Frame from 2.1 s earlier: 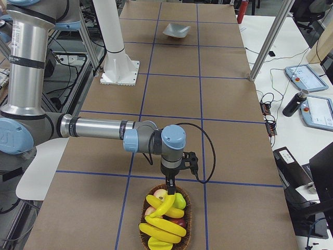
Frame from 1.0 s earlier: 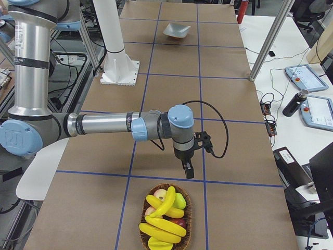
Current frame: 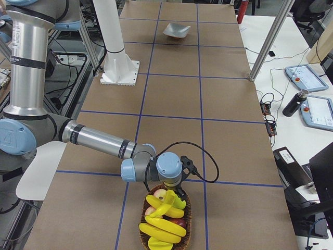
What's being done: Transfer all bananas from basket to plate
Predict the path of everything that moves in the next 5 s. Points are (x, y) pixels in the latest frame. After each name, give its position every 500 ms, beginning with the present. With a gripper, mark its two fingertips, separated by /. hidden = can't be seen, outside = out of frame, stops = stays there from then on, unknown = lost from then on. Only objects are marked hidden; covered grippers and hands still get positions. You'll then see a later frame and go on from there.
slim yellow banana: (165, 204) (165, 204) (165, 204) (166, 202) (166, 199) (173, 185) (183, 166) (194, 146) (203, 113) (205, 84) (203, 63)
robot's left gripper: outside outside outside outside outside outside outside outside outside outside/(194, 1) (197, 11)/(192, 11)
robot's right gripper: (169, 180)/(181, 195) (167, 185)/(178, 200) (166, 191)/(177, 207) (163, 195)/(172, 209) (168, 194)/(174, 202) (172, 188)/(177, 195) (182, 174)/(187, 182) (198, 146)/(200, 154) (206, 111)/(207, 118) (207, 77)/(207, 84) (201, 55)/(200, 61)

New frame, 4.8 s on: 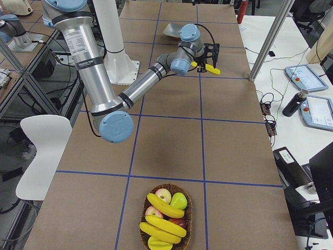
slim yellow banana: (206, 68) (200, 56) (194, 44) (191, 39) (190, 38) (188, 37) (186, 36) (186, 36) (185, 36) (183, 34) (181, 31)
robot's left gripper: (198, 6)/(193, 8) (194, 17)/(190, 16) (189, 25)/(184, 23) (182, 31)/(176, 28) (177, 33)/(171, 29) (175, 34)/(170, 30) (175, 34)/(170, 30) (174, 34)/(171, 32) (174, 34)/(172, 32) (173, 33)/(170, 31) (171, 26)/(170, 25)
robot's right gripper: (205, 62)/(204, 68) (196, 48)/(194, 54) (191, 39)/(189, 45) (190, 36)/(187, 41) (189, 35)/(186, 40) (186, 34)/(184, 39) (184, 33)/(182, 38) (183, 33)/(181, 38) (184, 28)/(181, 39) (188, 32)/(185, 45) (196, 52)/(193, 64)

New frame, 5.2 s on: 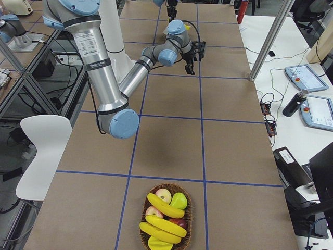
robot's left gripper: (171, 25)/(170, 24) (173, 22)/(171, 23) (173, 24)/(171, 24) (175, 21)/(170, 22) (176, 16)/(171, 15) stops
robot's right gripper: (196, 61)/(194, 73) (194, 87)/(194, 99) (187, 113)/(192, 127) (181, 134)/(188, 150) (171, 164)/(177, 182) (167, 179)/(170, 199) (167, 192)/(167, 212) (169, 192)/(169, 210) (169, 194)/(170, 212) (169, 196)/(171, 214) (169, 198)/(171, 213)

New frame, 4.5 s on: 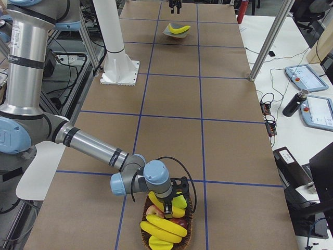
curved yellow banana: (165, 207) (165, 207) (165, 206) (173, 187) (181, 169) (190, 143) (198, 107) (199, 80) (198, 58) (193, 48) (190, 45)
robot's left gripper: (177, 15)/(172, 14) (177, 15)/(172, 15) (177, 15)/(172, 15) (177, 15)/(172, 15) (177, 15)/(172, 15) (180, 16)/(175, 15) (183, 19)/(178, 17) (182, 26)/(180, 23) (178, 30)/(178, 26) (174, 35)/(174, 31) (172, 36)/(172, 32)
robot's right gripper: (169, 196)/(171, 214) (169, 198)/(171, 213) (171, 205)/(172, 214) (176, 203)/(178, 212) (185, 178)/(187, 185) (197, 144)/(198, 151) (203, 105)/(202, 112) (205, 75)/(203, 81) (200, 57)/(198, 63) (192, 45)/(190, 50) (187, 42)/(185, 48)

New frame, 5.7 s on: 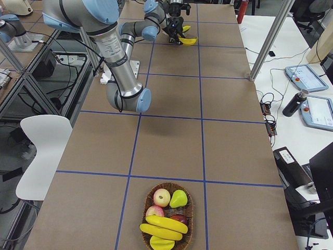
curved yellow banana: (185, 41) (185, 40) (185, 39) (185, 38) (185, 38) (185, 38) (183, 36) (180, 34) (178, 32) stops
robot's left gripper: (173, 37)/(172, 33) (173, 37)/(172, 34) (171, 38)/(170, 35) (170, 38)/(169, 36) (171, 39)/(170, 37) (172, 36)/(172, 36) (168, 31)/(169, 31) (167, 28)/(167, 29) (169, 29)/(169, 30) (171, 25)/(170, 26) (173, 18)/(173, 18)
robot's right gripper: (184, 39)/(182, 44) (184, 37)/(182, 42) (184, 37)/(182, 42) (184, 37)/(182, 42) (183, 29)/(180, 41) (188, 43)/(184, 55) (191, 63)/(189, 75) (193, 80)/(194, 92) (195, 91)/(198, 104) (195, 106)/(200, 120) (188, 138)/(195, 153)

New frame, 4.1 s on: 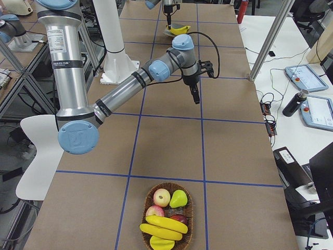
long yellow banana: (167, 224) (167, 224) (167, 224) (167, 224) (167, 224) (167, 224) (167, 224) (171, 221) (176, 217) (182, 198) (189, 164)
robot's left gripper: (169, 29)/(169, 30) (171, 23)/(171, 24) (173, 18)/(173, 18) stops
robot's right gripper: (195, 94)/(198, 106) (195, 112)/(201, 126) (186, 146)/(193, 162) (179, 190)/(184, 212) (168, 209)/(169, 232) (164, 214)/(163, 237) (165, 212)/(164, 234) (166, 216)/(167, 229) (173, 213)/(175, 224) (187, 199)/(189, 208) (195, 164)/(196, 173)

